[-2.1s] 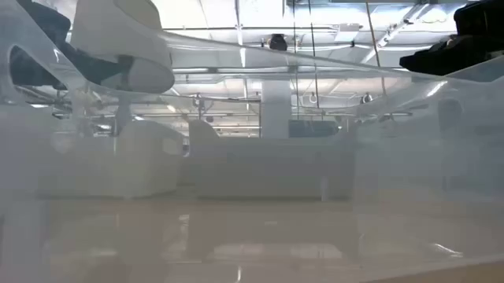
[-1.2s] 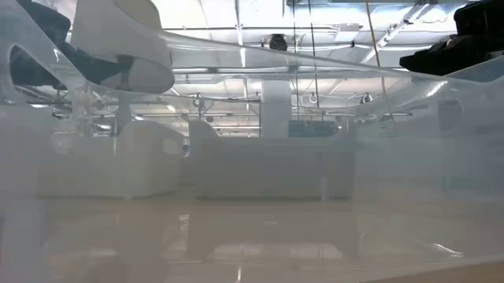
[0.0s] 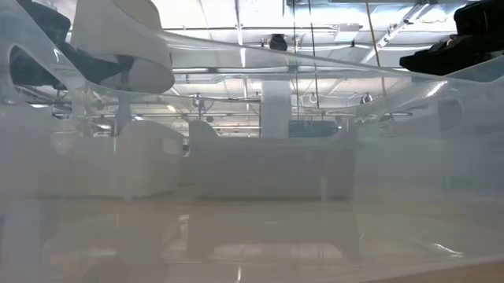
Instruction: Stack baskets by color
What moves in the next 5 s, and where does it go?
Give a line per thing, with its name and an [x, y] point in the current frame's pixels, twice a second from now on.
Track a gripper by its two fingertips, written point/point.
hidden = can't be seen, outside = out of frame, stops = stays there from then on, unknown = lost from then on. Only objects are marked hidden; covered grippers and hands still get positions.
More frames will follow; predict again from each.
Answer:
robot's left gripper: [128, 53]/[126, 52] [128, 53]/[126, 52] [128, 53]/[126, 52] [128, 53]/[126, 53] [128, 53]/[126, 52] [128, 53]/[126, 52] [128, 52]/[127, 51] [128, 51]/[127, 50] [128, 50]/[127, 49] [126, 21]/[126, 21] outside
robot's right gripper: [403, 62]/[403, 62] [403, 63]/[403, 63] [403, 63]/[403, 63] [403, 62]/[403, 62] [412, 54]/[412, 54] [408, 27]/[408, 27] outside outside outside stops

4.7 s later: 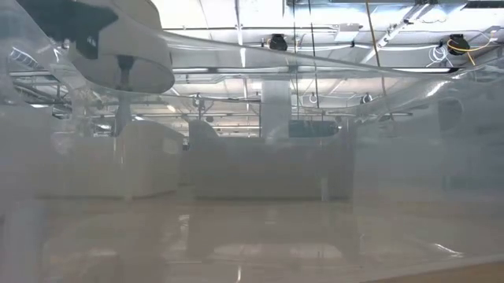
robot's right gripper: outside outside outside outside outside [343, 9]/[343, 9] [377, 22]/[377, 22] [366, 67]/[366, 67] [350, 98]/[352, 99] [340, 132]/[347, 131] [339, 147]/[346, 144]

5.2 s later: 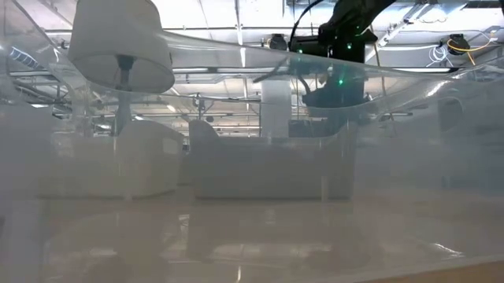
clear plastic basket: [348, 160] [361, 149] [373, 139] [386, 128] [394, 87] [404, 51] [406, 28] [408, 20] [418, 33] [429, 58] [434, 80]
robot's right gripper: [344, 150]/[350, 148] [349, 156]/[351, 155] [357, 149]/[357, 149] [380, 112]/[380, 112] [390, 62]/[390, 62] [409, 33]/[409, 33] outside outside outside [459, 29]/[459, 29] [458, 56]/[458, 56]

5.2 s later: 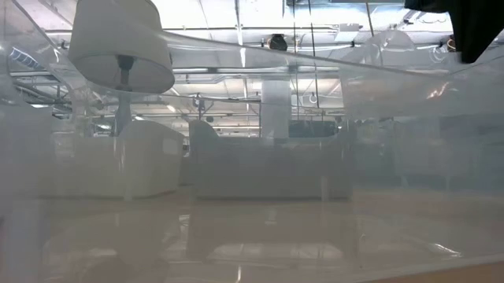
clear plastic basket: [435, 86] [433, 99] [432, 120] [431, 130] [431, 134] stops
robot's left gripper: outside outside outside outside outside outside [225, 4]/[225, 3] [228, 73]/[232, 71] [200, 122]/[209, 121] [191, 150]/[200, 151] [195, 153]/[198, 153]
robot's right gripper: [461, 64]/[461, 64] [463, 79]/[463, 79] [466, 101]/[463, 101] [462, 104]/[445, 102] [455, 81]/[437, 83] [406, 28]/[399, 30] [407, 53]/[401, 51] [408, 49]/[402, 48] stops

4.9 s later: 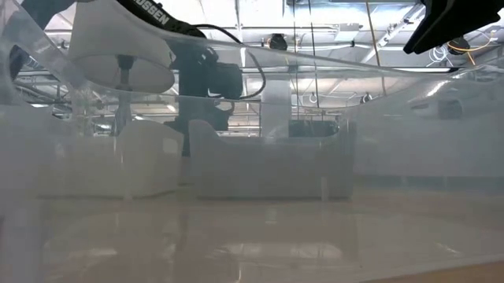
gray plastic basket: [191, 166] [193, 157] [203, 104] [218, 53] [243, 30] [271, 46] [271, 69] [265, 89] [266, 108] [268, 108] [269, 126]
robot's left gripper: [194, 153]/[199, 154] [194, 141]/[194, 141] [208, 82]/[209, 82] [232, 17]/[232, 17] outside [291, 13]/[291, 12] [282, 39]/[282, 38] [280, 58]/[280, 57] [280, 74]/[280, 73] stops
robot's right gripper: [411, 50]/[404, 49] [411, 50]/[404, 49] [412, 50]/[404, 50] [419, 56]/[410, 55] [424, 43]/[415, 45] [425, 37]/[416, 41] stops

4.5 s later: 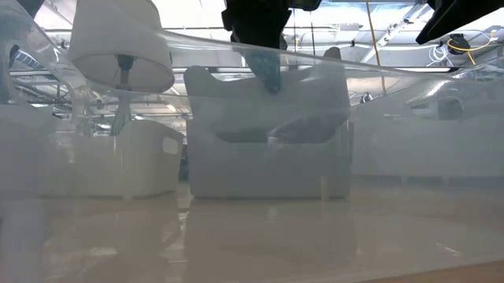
gray plastic basket: [268, 108] [269, 126] [270, 144] [270, 149] stops
robot's left gripper: [281, 74]/[282, 73] [281, 75]/[283, 72] [284, 71]/[289, 64] [285, 60]/[286, 57] [279, 46]/[281, 42] outside outside outside outside outside outside
robot's right gripper: [427, 36]/[417, 40] [426, 35]/[416, 40] [426, 34]/[416, 39] [417, 37]/[409, 40] [412, 37]/[404, 39] outside outside outside outside outside outside

